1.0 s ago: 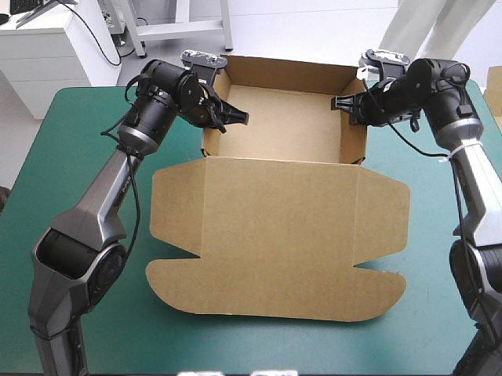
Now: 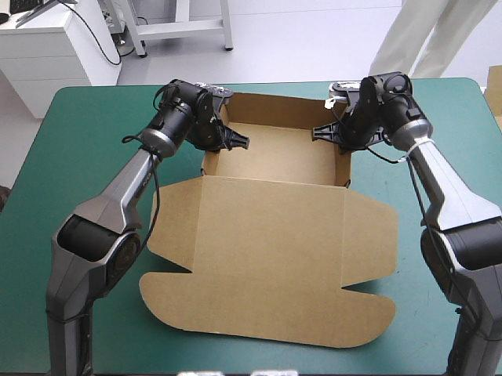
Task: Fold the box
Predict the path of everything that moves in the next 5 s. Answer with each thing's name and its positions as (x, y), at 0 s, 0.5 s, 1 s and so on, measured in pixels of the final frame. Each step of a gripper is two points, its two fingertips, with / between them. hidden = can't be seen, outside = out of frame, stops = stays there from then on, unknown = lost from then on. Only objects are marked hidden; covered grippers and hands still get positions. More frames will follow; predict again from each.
brown cardboard box: (273, 225) (275, 234) (274, 236) (274, 236) (274, 236) (278, 237) (285, 238) (292, 239) (340, 224) (399, 215) (402, 219)
left gripper: (214, 152)/(220, 154) (218, 164)/(223, 165) (224, 160)/(231, 165) (225, 141)/(232, 149) (189, 124)/(200, 133) (158, 138)/(170, 146) (139, 171)/(150, 174) (121, 203)/(130, 203) (109, 213)/(119, 212) (103, 210)/(112, 208) (101, 209)/(110, 208)
right gripper: (338, 151)/(344, 152) (337, 162)/(343, 163) (325, 164)/(345, 162) (322, 152)/(348, 149) (332, 139)/(354, 135) (337, 140)/(354, 137) (338, 149)/(351, 147) (339, 159)/(347, 158) (388, 147)/(394, 146) (468, 149)/(475, 150) (471, 169)/(478, 171)

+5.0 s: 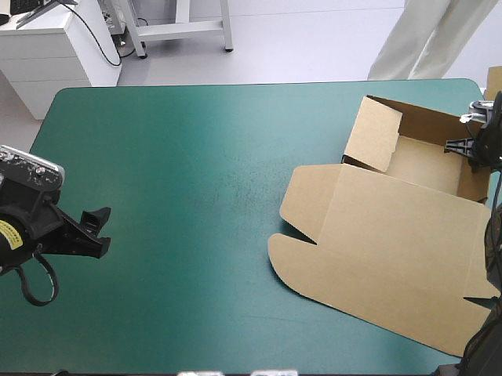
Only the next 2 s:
left gripper: (101, 209)/(111, 208) (55, 201)/(92, 208) (29, 215)/(79, 226) (42, 253)/(84, 263) (57, 269)/(93, 279)
right gripper: (471, 169)/(478, 171) (460, 151)/(478, 154) (444, 172)/(477, 174) (425, 248)/(455, 248) (414, 295)/(424, 291)

